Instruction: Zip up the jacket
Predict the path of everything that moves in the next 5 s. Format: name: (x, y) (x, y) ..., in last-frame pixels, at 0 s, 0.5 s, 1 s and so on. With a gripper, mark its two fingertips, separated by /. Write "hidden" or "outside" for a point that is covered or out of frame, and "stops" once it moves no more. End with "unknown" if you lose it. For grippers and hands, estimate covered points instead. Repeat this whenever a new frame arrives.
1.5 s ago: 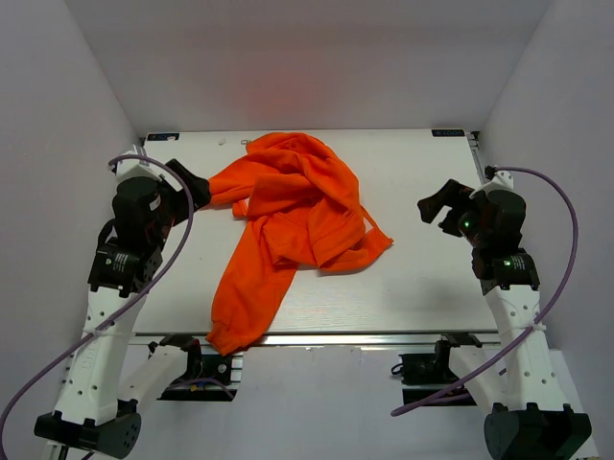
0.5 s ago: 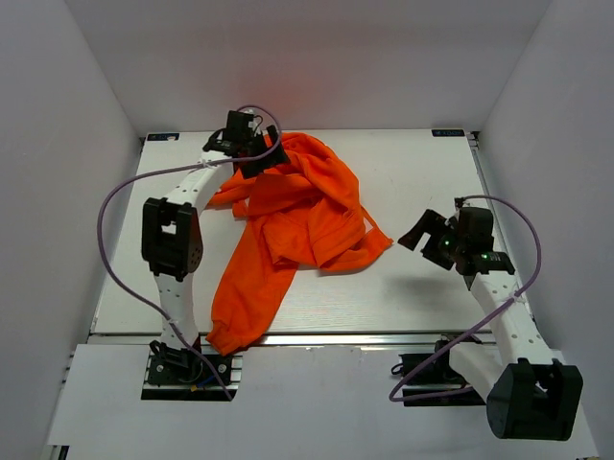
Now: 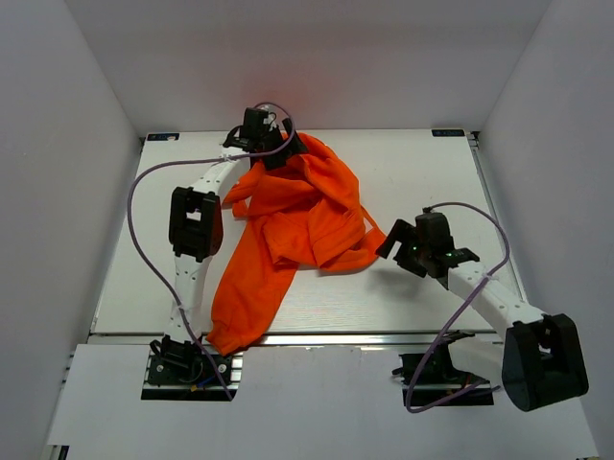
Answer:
orange zip-up jacket: (290, 230) (291, 220) (291, 209) (344, 189) (329, 222) (319, 235) (314, 237) (316, 239) (318, 241) (304, 255) (330, 271)
robot's left gripper: (287, 163)/(307, 152) (297, 165)/(297, 165) (276, 118)/(276, 118) (246, 129)/(246, 129) (237, 270)/(242, 267) (219, 239)/(245, 224) (229, 205)/(255, 192) (274, 157)/(298, 149) (294, 178)/(294, 178) (261, 253)/(261, 253) (257, 229)/(289, 224)
robot's right gripper: (378, 251)/(401, 264) (374, 244)/(389, 254) (378, 180)/(378, 180) (414, 110)/(414, 110) (397, 233)/(397, 233) (336, 233)/(336, 233) (342, 290)/(365, 273) (342, 284)/(367, 272) (354, 282)/(378, 278) (366, 208)/(379, 209) (358, 169)/(383, 168)

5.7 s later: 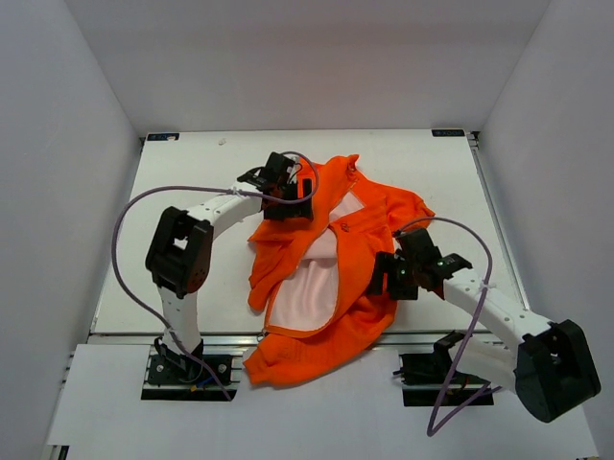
orange zip-up jacket: (332, 269) (332, 257) (341, 232) (344, 219) stops
robot's left gripper: (284, 218)/(311, 217) (277, 231)/(303, 228) (278, 199)/(302, 191) (251, 206)/(278, 197) (240, 261)/(265, 251) (240, 259)/(265, 248) (233, 261)/(260, 250) (228, 268)/(256, 257) (266, 246)/(290, 240) (310, 226)/(335, 226) (337, 222)/(337, 222)
robot's right gripper: (367, 293)/(387, 296) (361, 229)/(368, 231) (373, 156)/(393, 160) (374, 226)/(398, 231) (350, 278)/(369, 284) (377, 250)/(377, 250) (330, 241)/(331, 241) (290, 281)/(312, 269) (339, 281)/(362, 271) (338, 291)/(356, 278) (348, 284)/(348, 284)

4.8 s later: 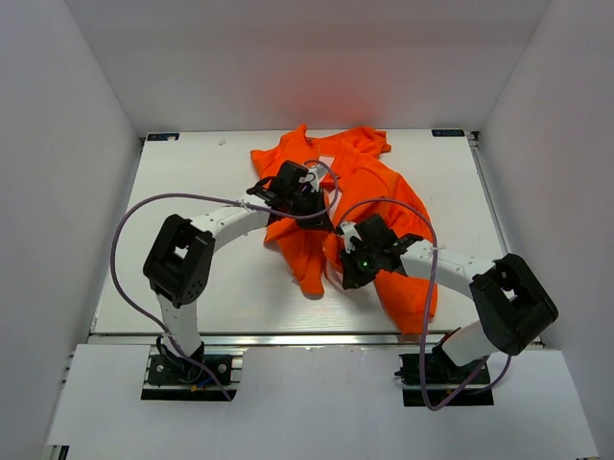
robot's left gripper: (332, 228)/(332, 228) (347, 183)/(347, 183) (317, 205)/(317, 205) (294, 198)/(294, 198) (273, 194)/(299, 187) (237, 242)/(265, 232) (231, 257)/(258, 245) (237, 257)/(263, 245) (238, 260)/(265, 249) stops
robot's right gripper: (344, 286)/(345, 285) (379, 241)/(379, 241) (342, 276)/(345, 275) (300, 301)/(319, 294) (312, 278)/(331, 274) (303, 279)/(319, 277) (304, 280)/(307, 280) (331, 276)/(331, 276) (314, 290)/(322, 287) (310, 286)/(328, 279) (313, 289)/(330, 282)

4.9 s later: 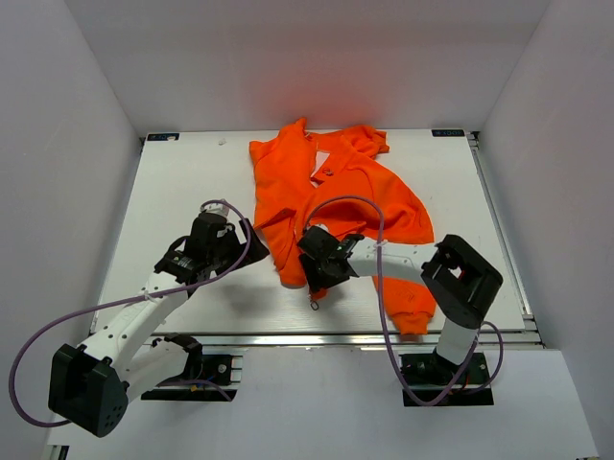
robot's left gripper: (240, 261)/(267, 251) (243, 262)/(270, 253) (266, 283)/(294, 279) (278, 281)/(302, 277) (284, 277)/(302, 273) (292, 275)/(293, 275) (288, 280)/(289, 280) (287, 282)/(288, 281) (287, 277)/(288, 276) (303, 239)/(304, 239) (307, 234)/(308, 234)
robot's right gripper: (314, 289)/(331, 283) (319, 282)/(319, 282) (343, 284)/(343, 284) (339, 284)/(339, 284) (340, 287)/(340, 287) (333, 297)/(344, 297) (319, 300)/(334, 299) (314, 295)/(327, 294) (326, 296)/(326, 296) (322, 248)/(322, 248) (328, 245)/(328, 245)

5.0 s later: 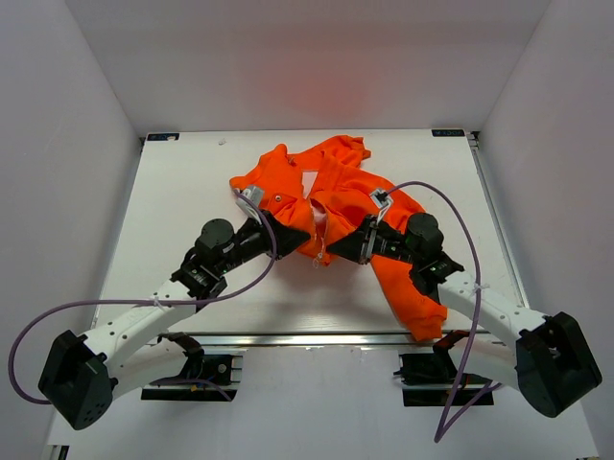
robot's left gripper: (308, 233)/(309, 234) (309, 234)/(310, 235) (308, 235)/(309, 235) (308, 234)/(309, 234) (308, 235)/(308, 235) (308, 236)/(309, 236) (304, 240)/(305, 240) (305, 244)/(305, 244) (308, 247)/(309, 247) (309, 249)/(310, 249) (308, 251)/(315, 254)

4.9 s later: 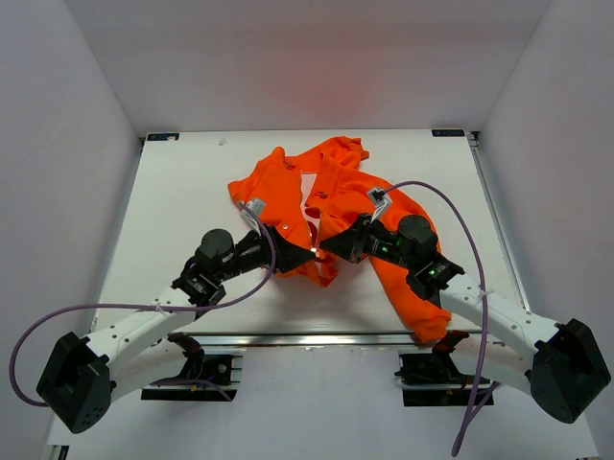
robot's left gripper: (307, 251)/(315, 253) (310, 254)/(318, 255) (309, 252)/(310, 252) (309, 255)/(309, 255) (309, 259)/(309, 259) (308, 267)/(308, 267) stops
robot's right gripper: (320, 243)/(320, 243) (320, 247)/(320, 247) (320, 248)/(320, 248) (321, 245)/(321, 245) (320, 248)/(320, 248) (313, 257)/(328, 258) (309, 302)/(328, 295) (293, 295)/(310, 288) (298, 279)/(309, 277) (303, 285)/(314, 282) (305, 282)/(314, 280)

